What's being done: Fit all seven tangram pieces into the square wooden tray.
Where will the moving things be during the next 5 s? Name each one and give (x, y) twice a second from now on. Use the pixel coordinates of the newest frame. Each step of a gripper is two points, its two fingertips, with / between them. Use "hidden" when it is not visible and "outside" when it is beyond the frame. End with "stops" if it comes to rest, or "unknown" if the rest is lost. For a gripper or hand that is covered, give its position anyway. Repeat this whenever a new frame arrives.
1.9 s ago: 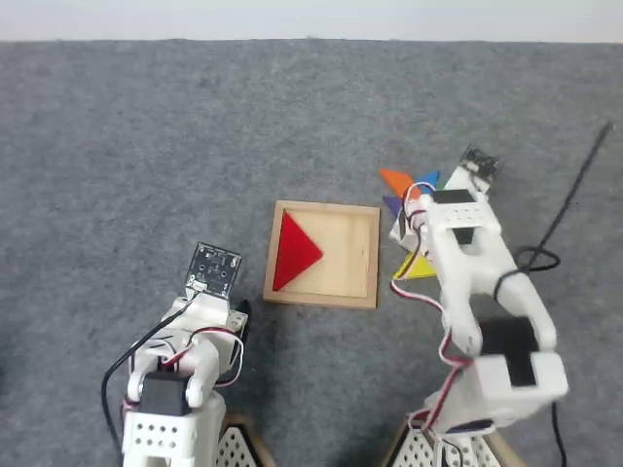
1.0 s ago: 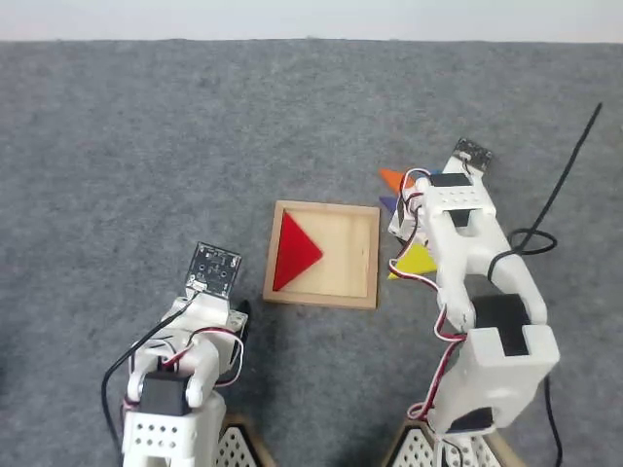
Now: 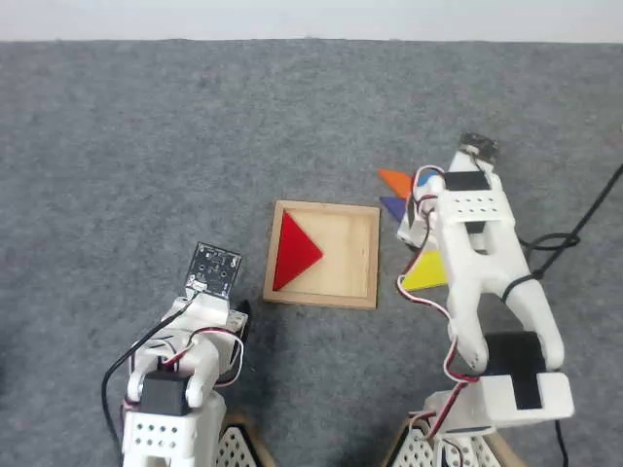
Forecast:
yellow triangle: (430, 270) (430, 270) (430, 270) (427, 268) (423, 265) (422, 264) (423, 263) (426, 259) (423, 251) stops
right gripper: (415, 238)/(450, 254) (419, 249)/(452, 263) (416, 255)/(451, 268) (415, 252)/(450, 264) (415, 250)/(449, 261) (407, 250)/(442, 260) (403, 255)/(439, 267) (411, 258)/(443, 269) (423, 253)/(451, 258) (411, 237)/(444, 243) (408, 245)/(444, 253)

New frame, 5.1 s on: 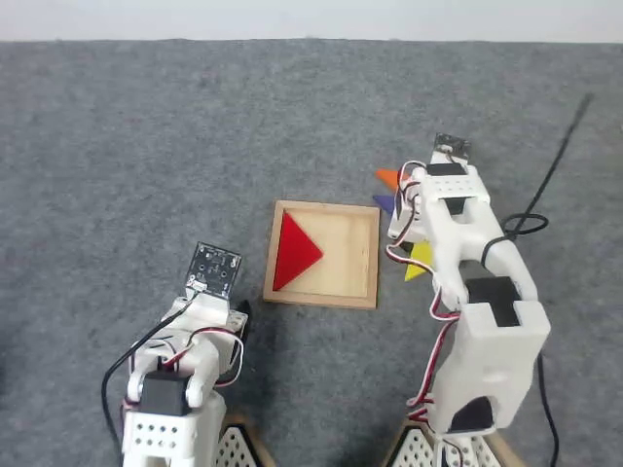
yellow triangle: (426, 251) (430, 248) (428, 243) (428, 242) (429, 241) (429, 246) (429, 256) (433, 270) (437, 276) (436, 272) (438, 269)
purple triangle: (399, 206) (394, 204) (391, 202) stops
right gripper: (408, 246)/(444, 255) (411, 246)/(447, 255) (412, 241)/(447, 243) (409, 241)/(445, 242) (410, 240)/(446, 237) (413, 241)/(447, 234) (414, 241)/(449, 234) (424, 251)/(457, 250) (424, 266)/(458, 267) (416, 263)/(454, 266) (417, 261)/(459, 260)

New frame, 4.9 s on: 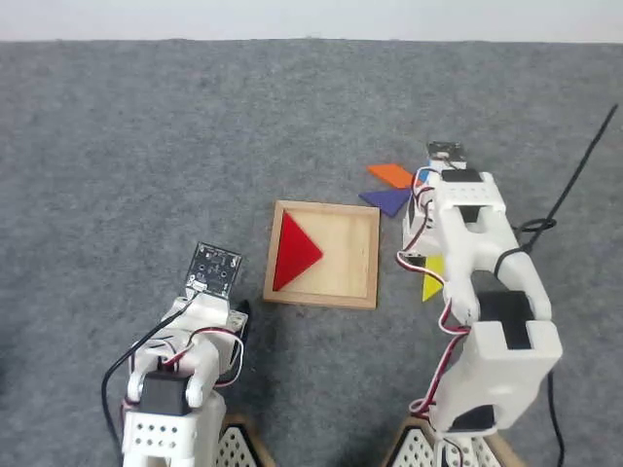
right gripper: (418, 262)/(458, 260) (417, 259)/(464, 259) (417, 257)/(472, 267) (416, 256)/(471, 266) (414, 254)/(467, 262) (415, 251)/(461, 253) (415, 252)/(459, 252) (413, 252)/(455, 250) (406, 252)/(450, 250) (404, 252)/(450, 252) (409, 253)/(454, 256)

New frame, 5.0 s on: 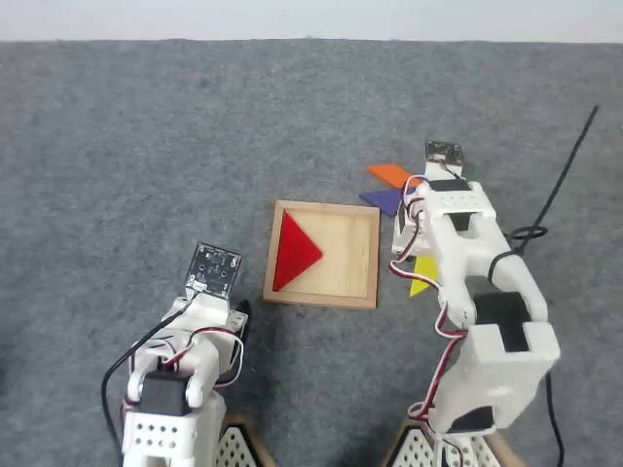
yellow triangle: (430, 269) (428, 271) (429, 271) (429, 271) (428, 269) (432, 258) (437, 253) stops
right gripper: (409, 253)/(454, 256) (413, 253)/(455, 255) (417, 249)/(457, 251) (408, 260)/(449, 267) (407, 262)/(448, 270) (410, 255)/(449, 261) (410, 242)/(448, 243) (408, 242)/(446, 237) (405, 241)/(443, 231) (407, 240)/(445, 232) (409, 241)/(447, 236)

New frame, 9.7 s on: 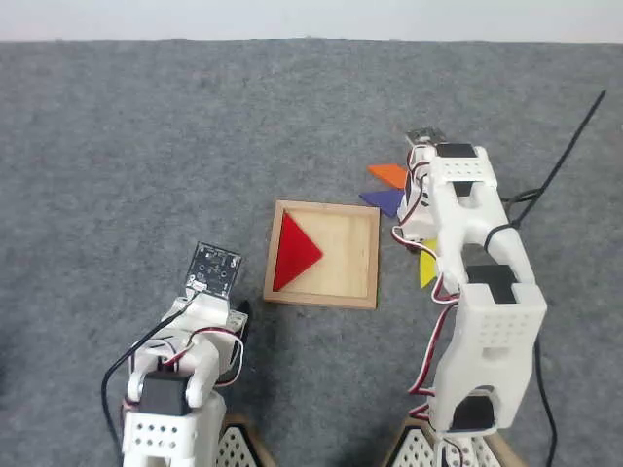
yellow triangle: (435, 253) (435, 253) (434, 254) (432, 252) (428, 250) (428, 249) (428, 249) (425, 249) stops
right gripper: (414, 250)/(451, 243) (413, 252)/(450, 246) (412, 253)/(450, 249) (408, 252)/(447, 248) (404, 249)/(443, 245) (405, 248)/(442, 242) (404, 247)/(441, 240) (403, 243)/(440, 235) (403, 238)/(440, 230) (398, 240)/(435, 229) (394, 246)/(431, 234)

